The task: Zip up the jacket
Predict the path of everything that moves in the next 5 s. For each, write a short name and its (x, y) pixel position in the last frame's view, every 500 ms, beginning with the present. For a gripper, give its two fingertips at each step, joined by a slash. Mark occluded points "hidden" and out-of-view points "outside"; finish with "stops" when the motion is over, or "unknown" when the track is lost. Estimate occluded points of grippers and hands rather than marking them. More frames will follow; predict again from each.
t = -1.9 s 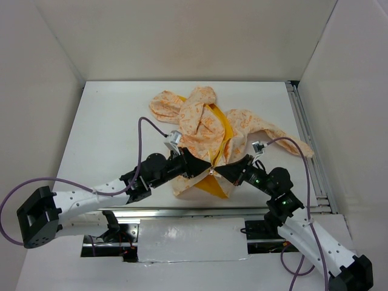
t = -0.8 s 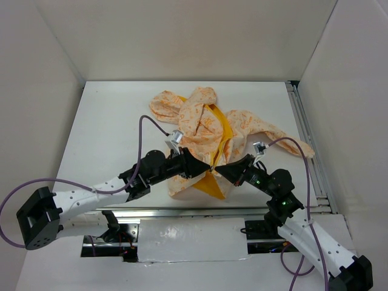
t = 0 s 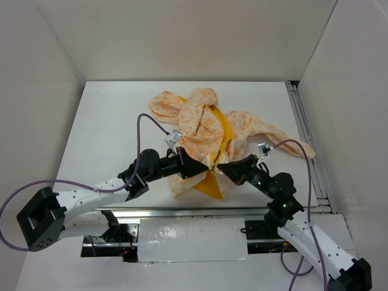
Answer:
robot's left gripper: (208, 167)/(208, 167) (207, 177)/(207, 177) (209, 180)/(209, 180) (201, 171)/(210, 179) (199, 164)/(204, 172) (206, 165)/(210, 170) (210, 168)/(210, 168) (215, 171)/(215, 171) (215, 175)/(215, 175) (211, 173)/(211, 173) (208, 172)/(208, 172)
robot's right gripper: (218, 164)/(218, 164) (217, 166)/(217, 166) (218, 164)/(218, 164) (219, 162)/(219, 162) (217, 165)/(217, 165) (217, 165)/(217, 165) (216, 164)/(216, 164) (217, 161)/(217, 161) (218, 163)/(218, 163) (217, 163)/(218, 162) (217, 161)/(229, 156)

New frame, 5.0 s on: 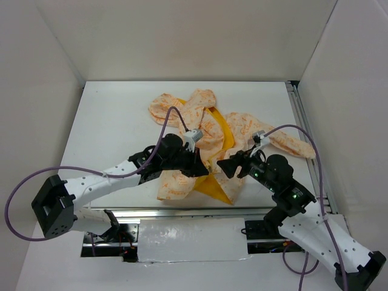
robot's left gripper: (208, 172)/(208, 172) (206, 164)/(206, 164) (204, 165)/(204, 165) (205, 164)/(205, 164) (204, 166)/(204, 166) (203, 167)/(203, 167) (202, 172)/(202, 172) stops
robot's right gripper: (217, 161)/(229, 156) (208, 170)/(223, 162) (206, 167)/(218, 158) (206, 166)/(212, 161) (209, 161)/(212, 158) (204, 166)/(210, 160) (210, 160)/(218, 153) (200, 171)/(207, 162) (200, 169)/(204, 162) (200, 168)/(203, 164) (201, 166)/(201, 165)

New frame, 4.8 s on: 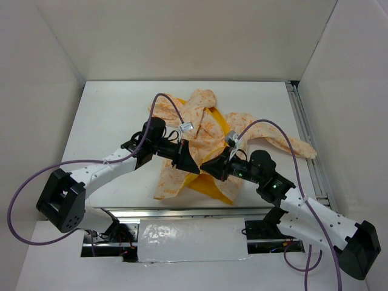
robot's left gripper: (200, 171)/(200, 171) (200, 171)/(200, 171) (200, 171)/(200, 171) (200, 171)/(200, 171) (200, 172)/(200, 172) (200, 172)/(200, 172) (201, 171)/(201, 171) (197, 165)/(204, 169) (191, 182)/(204, 186) (194, 195)/(210, 192) (199, 185)/(207, 181)
robot's right gripper: (201, 166)/(201, 165) (200, 167)/(202, 164) (199, 170)/(203, 165) (200, 168)/(203, 163) (200, 168)/(202, 164) (201, 166)/(202, 164) (202, 164)/(203, 164) (203, 166)/(204, 165) (204, 167)/(204, 167) (206, 175)/(206, 175) (206, 175)/(206, 175)

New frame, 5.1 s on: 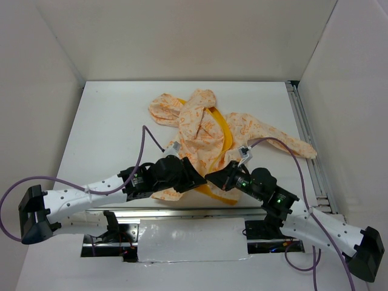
robot's left gripper: (199, 184)/(206, 181) (204, 181)/(204, 181) (203, 185)/(203, 185) (192, 188)/(192, 188) (186, 196)/(197, 194) (198, 191)/(208, 188) (204, 181)/(208, 180) (205, 181)/(205, 181) (196, 191)/(196, 191) (189, 201)/(199, 203) (195, 180)/(205, 178)
robot's right gripper: (206, 175)/(206, 175) (205, 177)/(205, 177) (207, 176)/(207, 176) (197, 171)/(197, 171) (204, 167)/(204, 167) (204, 171)/(204, 171) (205, 171)/(205, 171) (206, 171)/(206, 171) (202, 176)/(202, 176) (206, 170)/(206, 170) (203, 173)/(203, 173)

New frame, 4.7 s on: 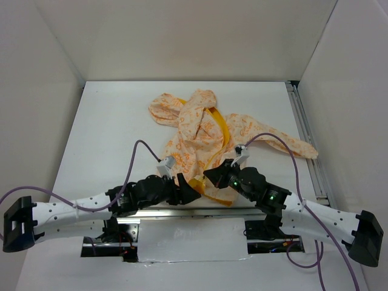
orange patterned jacket with yellow zipper: (215, 145) (215, 145) (215, 145) (215, 145) (214, 146) (211, 148) (209, 145) (210, 137) (213, 134) stops
robot's left gripper: (191, 194)/(201, 194) (196, 181)/(205, 178) (194, 183)/(201, 178) (198, 179)/(199, 179) (193, 179)/(193, 179) (177, 184)/(177, 184) (170, 183)/(170, 183) (175, 183)/(175, 183) (171, 180)/(178, 175) (153, 183)/(167, 174) (152, 178)/(170, 172)
robot's right gripper: (205, 171)/(205, 171) (204, 173)/(204, 173) (203, 172)/(203, 172) (202, 172)/(202, 172) (201, 168)/(201, 168) (207, 146)/(207, 146) (217, 97)/(217, 97) (210, 75)/(210, 75) (221, 73)/(224, 73) (236, 64)/(254, 70) (253, 120)/(269, 130)

